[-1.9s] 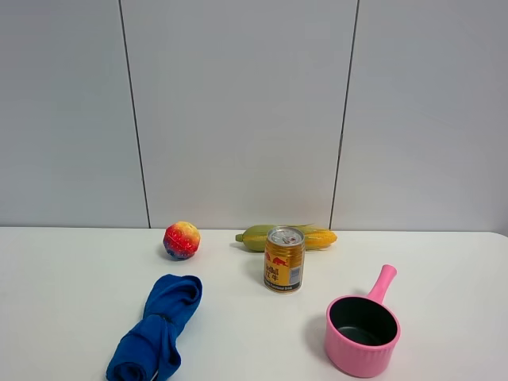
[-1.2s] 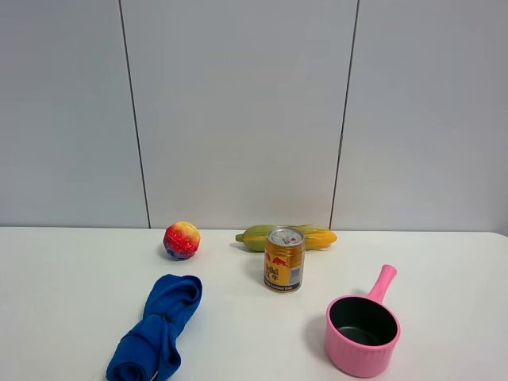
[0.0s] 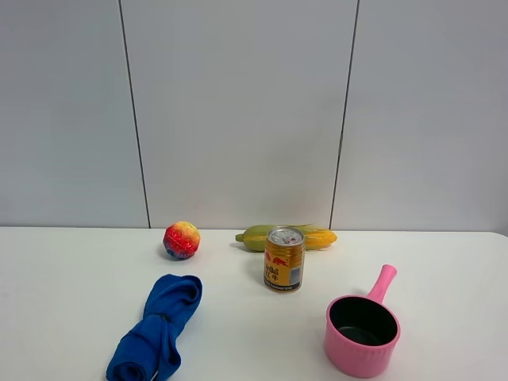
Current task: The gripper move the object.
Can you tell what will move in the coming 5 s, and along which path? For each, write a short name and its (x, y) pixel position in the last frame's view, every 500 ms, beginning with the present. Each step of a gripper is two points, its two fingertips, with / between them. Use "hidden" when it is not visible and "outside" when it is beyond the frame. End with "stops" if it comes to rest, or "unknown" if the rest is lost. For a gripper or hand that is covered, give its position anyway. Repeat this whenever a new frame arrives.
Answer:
gold Red Bull can: (284, 260) (284, 260) (284, 260) (284, 260) (284, 260) (284, 260) (284, 260) (277, 249) (244, 195) (133, 168) (110, 236)
black two-finger gripper: outside (336, 67)/(390, 74) (274, 166)/(327, 157) (251, 224)/(304, 208) (255, 249)/(308, 231) (254, 263)/(306, 245) (260, 271)/(304, 254) (259, 259)/(295, 244) (223, 203)/(262, 189) (110, 181)/(153, 165) (88, 253)/(131, 230)

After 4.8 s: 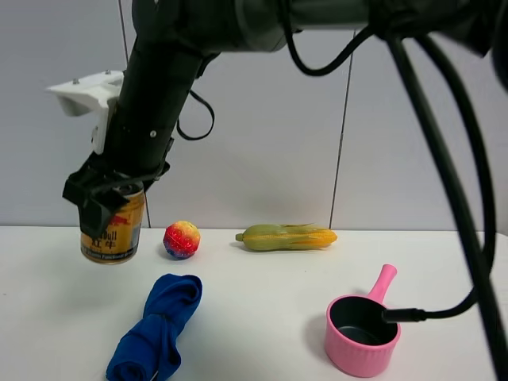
gold Red Bull can: (113, 219) (108, 255) (102, 290) (102, 301) (104, 302) (104, 304) stops
black two-finger gripper: (90, 235)/(133, 213) (86, 273)/(128, 248) (83, 311)/(123, 283) (84, 322)/(123, 294) (85, 323)/(124, 294) (98, 229)/(141, 198) (112, 116)/(160, 83) outside (356, 79)/(410, 47) outside outside

